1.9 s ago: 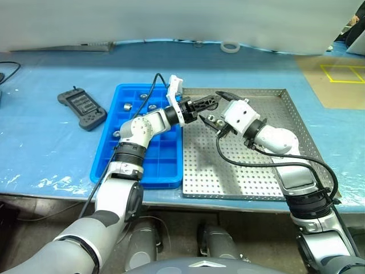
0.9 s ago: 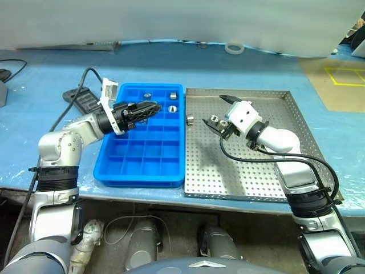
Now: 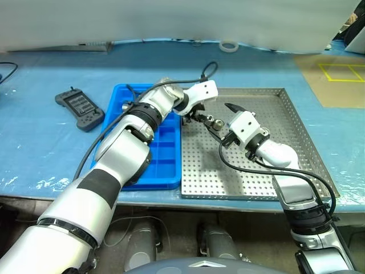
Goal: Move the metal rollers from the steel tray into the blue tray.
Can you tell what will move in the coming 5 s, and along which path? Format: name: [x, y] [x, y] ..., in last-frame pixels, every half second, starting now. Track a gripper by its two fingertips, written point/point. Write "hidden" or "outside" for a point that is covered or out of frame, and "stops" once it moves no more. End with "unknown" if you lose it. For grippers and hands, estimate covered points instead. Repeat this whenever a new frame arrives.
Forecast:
metal roller: [186, 119] hidden hidden [186, 120] [188, 125] [189, 129] stops
left gripper: [209, 120]/[204, 108] [209, 122]/[202, 114] [196, 116]/[190, 111] [188, 116]/[184, 112] [191, 125]/[194, 117] [190, 133]/[194, 123] [189, 136]/[193, 126] [189, 136]/[194, 128] [189, 136]/[195, 128] [191, 135]/[196, 125] [188, 130]/[193, 122]
right gripper: [225, 103]/[204, 124] [217, 113]/[198, 132] [217, 114]/[198, 133] [211, 113]/[193, 133] [211, 115]/[193, 134] [212, 116]/[193, 134] [213, 116]/[193, 134] [214, 116]/[194, 134] [215, 116]/[194, 134] [217, 116]/[196, 133] [217, 113]/[197, 131]

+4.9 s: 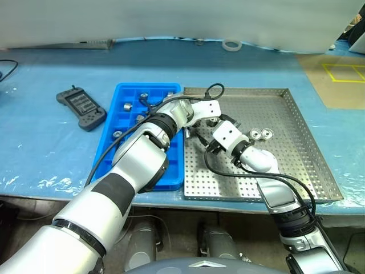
metal roller: [188, 132] [188, 124] [189, 116] [200, 115] [200, 114] [200, 113] [201, 111] [200, 111] [199, 110] [199, 105] [200, 101]
metal roller: [212, 121] [212, 121] [213, 120] [221, 123] stops
metal roller: hidden hidden [222, 124] [231, 127] stops
left gripper: [192, 132]/[197, 124] [173, 118]/[175, 113] [155, 104]/[153, 101] [137, 108]/[134, 107] [138, 108]/[135, 106] [141, 110]/[139, 109] [144, 113]/[141, 111] [145, 113]/[142, 112] [147, 113]/[143, 112] [149, 112]/[146, 111] [155, 104]/[151, 103]
right gripper: [217, 115]/[196, 133] [214, 103]/[198, 123] [212, 90]/[200, 113] [204, 101]/[199, 123] [200, 109]/[199, 128] [200, 107]/[199, 122] [200, 103]/[197, 117] [199, 105]/[196, 118] [198, 107]/[194, 119] [199, 102]/[194, 113] [202, 97]/[196, 105]

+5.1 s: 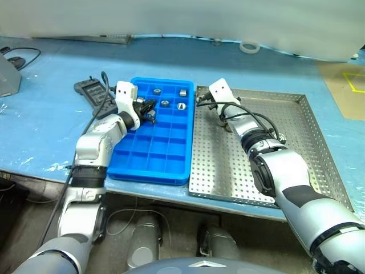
metal roller: [200, 100] [201, 99] [200, 101] [201, 100] hidden hidden hidden [197, 119] stops
metal roller: [222, 122] [222, 122] [222, 124] [223, 123] [224, 125] [227, 131] [224, 138] [220, 146] stops
metal roller: [230, 127] [231, 127] [231, 129] [231, 129] [233, 131] [236, 137] [233, 144] [230, 152] stops
left gripper: [156, 101]/[153, 101] [151, 93]/[147, 93] [154, 94]/[150, 95] [153, 96]/[150, 96] [151, 101]/[148, 100] [151, 105]/[147, 104] [153, 106]/[149, 106] [155, 108]/[151, 108] [155, 111]/[152, 111] [156, 114]/[153, 113] [156, 115]/[153, 115]
right gripper: [202, 96]/[197, 103] [201, 91]/[197, 99] [204, 88]/[199, 95] [202, 89]/[197, 97] [200, 92]/[195, 101] [200, 94]/[194, 103] [198, 99]/[193, 110] [196, 103]/[192, 116] [202, 106]/[197, 120] [210, 108]/[205, 123] [203, 109]/[199, 126]

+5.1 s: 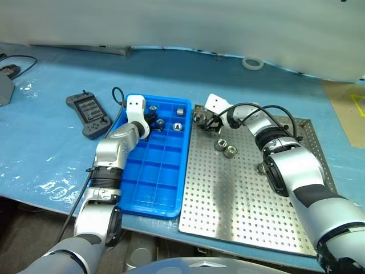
metal roller: [198, 118] [199, 118] [203, 115] [207, 106] [197, 104] [193, 104] [194, 105] [193, 103] [193, 102] [193, 101] [195, 98]
left gripper: [156, 115]/[153, 115] [157, 116]/[153, 116] [161, 118]/[157, 116] [167, 111]/[163, 109] [179, 102]/[175, 102] [187, 103]/[184, 105] [193, 102]/[190, 105] [205, 101]/[200, 107] [204, 98]/[200, 104] [204, 96]/[200, 103] [205, 90]/[201, 99]
right gripper: [201, 110]/[198, 126] [197, 111]/[194, 126] [201, 110]/[199, 121] [205, 101]/[202, 111] [195, 97]/[192, 109] [191, 96]/[188, 109] [191, 98]/[188, 111] [189, 94]/[188, 110] [190, 93]/[188, 108] [190, 92]/[188, 107] [190, 85]/[181, 115]

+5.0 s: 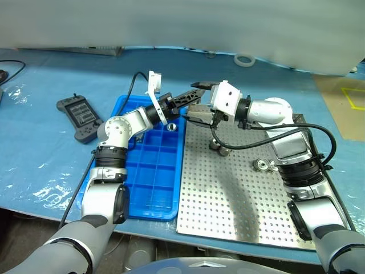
metal roller: [195, 98] [176, 106] [166, 142] stops
metal roller: [215, 144] [212, 143] [213, 143] [215, 144] [211, 143] [212, 143] [213, 139] [201, 117] [195, 109] stops
metal roller: [225, 150] [222, 149] [223, 149] [225, 150] [221, 149] [222, 149] [224, 144] [214, 121] [209, 113] stops
left gripper: [205, 90]/[201, 99] [185, 101]/[182, 104] [142, 126]/[137, 115] [133, 113]/[125, 107] [160, 114]/[155, 106] [161, 116]/[156, 107] [166, 121]/[161, 115] [181, 114]/[178, 109] [194, 109]/[190, 111] [202, 109]/[196, 113] [203, 99]/[198, 109]
right gripper: [190, 85]/[181, 115] [199, 85]/[189, 115] [211, 89]/[200, 116] [213, 97]/[202, 123] [224, 130]/[214, 152] [222, 139]/[213, 154] [223, 137]/[216, 149] [209, 113]/[205, 127] [203, 104]/[199, 120] stops

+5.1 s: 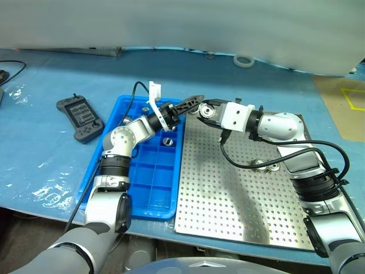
metal roller: [168, 142] [167, 142] [167, 142] [165, 142] [163, 143] [166, 142] [168, 142] [167, 142] [167, 143] [170, 141] [175, 139]
metal roller: [193, 107] [193, 107] [193, 106] [173, 101] [150, 102] [136, 129] [109, 139] [117, 154] [125, 168] [129, 169] [134, 168]
metal roller: [207, 111] [208, 111] [208, 110] [206, 112] [205, 114] [207, 118] [206, 122] [207, 123] [208, 124] [205, 119] [202, 113]
left gripper: [204, 96]/[198, 108] [203, 100]/[198, 108] [201, 103]/[197, 108] [181, 100]/[178, 101] [160, 103]/[156, 99] [144, 132]/[141, 125] [119, 138]/[115, 134] [127, 154]/[124, 149] [135, 170]/[132, 164] [161, 154]/[156, 147] [189, 128]/[184, 128]
right gripper: [202, 101]/[197, 118] [202, 100]/[197, 118] [201, 100]/[197, 116] [200, 102]/[196, 118] [200, 105]/[196, 121] [203, 109]/[197, 124] [202, 114]/[196, 128] [203, 115]/[197, 129] [204, 117]/[198, 130] [201, 112]/[197, 126] [197, 105]/[195, 121]

